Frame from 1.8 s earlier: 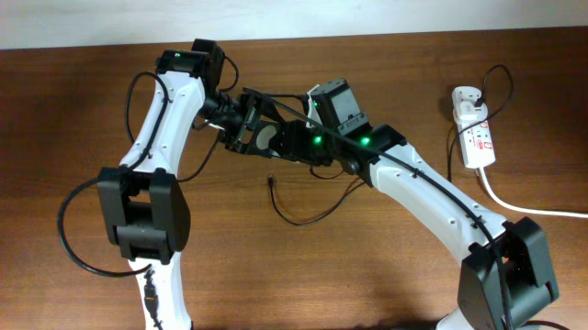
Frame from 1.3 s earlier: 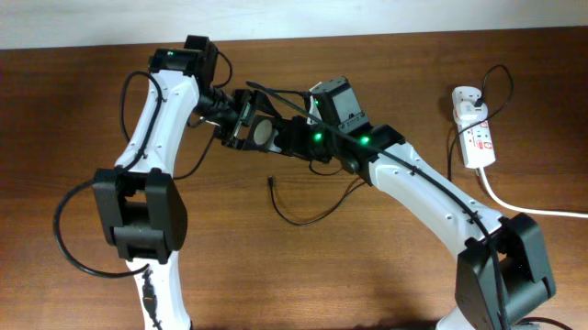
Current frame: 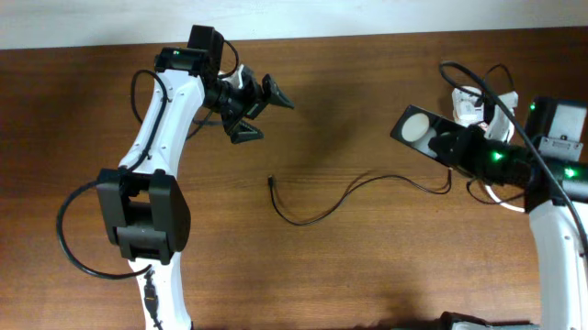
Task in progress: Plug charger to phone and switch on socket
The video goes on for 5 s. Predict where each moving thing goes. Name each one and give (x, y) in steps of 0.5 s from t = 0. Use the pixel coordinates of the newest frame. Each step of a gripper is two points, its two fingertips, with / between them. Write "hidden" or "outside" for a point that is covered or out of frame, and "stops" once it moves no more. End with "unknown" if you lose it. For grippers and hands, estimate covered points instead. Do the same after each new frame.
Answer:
black Galaxy phone: (429, 135) (425, 86) (374, 72) (326, 66) (283, 72) (240, 77) (196, 79) (187, 85) (208, 94) (252, 98) (277, 98)
black charger cable: (397, 176) (397, 176) (397, 176) (397, 176) (397, 176) (397, 176) (397, 176) (398, 167) (401, 152) (423, 156) (402, 163)
robot's left gripper: (264, 134)/(292, 105) (316, 91)/(320, 74) (327, 65)/(334, 42) (341, 43)/(344, 34) (340, 39)/(341, 38) (262, 71)/(262, 70) (188, 63)/(188, 62) (175, 74)/(174, 73) (204, 78)/(204, 77) (254, 79)/(254, 78) (283, 79)/(283, 79)
robot's right gripper: (432, 144)/(433, 144) (427, 98)/(427, 98) (353, 70)/(353, 70) (338, 70)/(338, 70) (336, 68)/(337, 92) (332, 138)/(357, 149) (262, 187)/(284, 184) (262, 192)/(276, 189) (280, 146)/(280, 146) (340, 155)/(340, 155) (289, 164)/(290, 164)

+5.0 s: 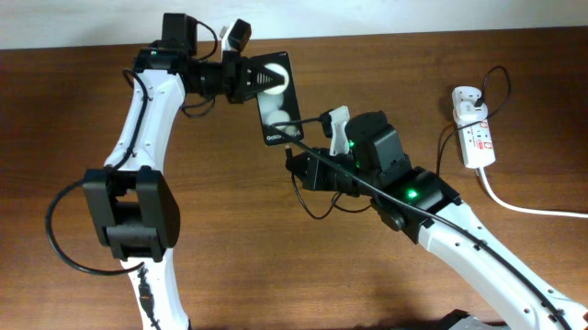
black Galaxy phone: (277, 98) (277, 95) (278, 92) (280, 92) (281, 92) (280, 91) (278, 98) (271, 132) (266, 169) (270, 180) (271, 179)
black charger cable: (402, 163) (402, 162) (402, 161) (402, 160) (402, 160) (402, 159) (401, 160) (398, 169) (396, 179) stops
robot's left gripper: (283, 79)/(283, 79) (283, 72)/(283, 72) (284, 73)/(284, 72) (284, 73)/(284, 72) (288, 73)/(288, 73) (289, 73)/(289, 73) (287, 73)/(287, 72) (266, 126)/(266, 126) (268, 154)/(268, 154) (267, 171)/(281, 164) (235, 165)/(256, 161)
robot's right gripper: (289, 164)/(290, 164) (288, 156)/(288, 156) (289, 155)/(289, 155) (290, 153)/(290, 154) (292, 154)/(292, 154) (294, 149)/(294, 149) (288, 152)/(303, 153) (303, 172)/(327, 174) (308, 173)/(332, 175) (308, 173)/(333, 175) (313, 180)/(338, 180)

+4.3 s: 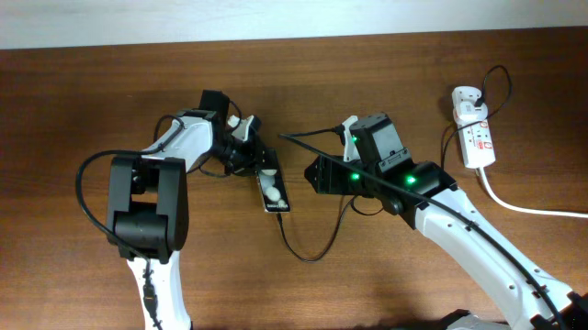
robot's left gripper: (271, 169)/(277, 167) (252, 170)/(269, 164) (184, 97)/(219, 91) (178, 102)/(225, 94) stops
robot's right gripper: (308, 173)/(332, 175) (309, 175)/(333, 177) (389, 171)/(389, 171) (519, 127)/(519, 127) (506, 119)/(506, 119) (487, 119)/(487, 120) (483, 122)/(483, 122) (491, 129)/(491, 129) (458, 137)/(470, 137) (436, 170)/(488, 169) (412, 182)/(466, 171)

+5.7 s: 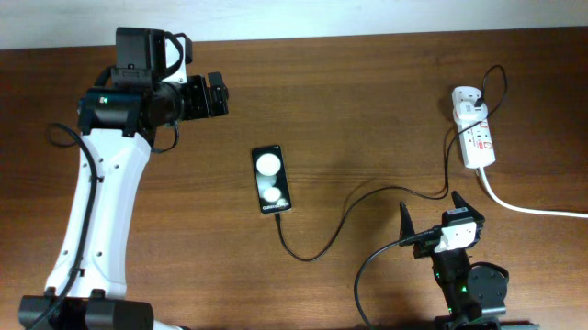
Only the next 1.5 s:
robot's left gripper: (177, 102)/(224, 94) (160, 135)/(210, 128) (154, 198)/(204, 196) (144, 213)/(193, 207)

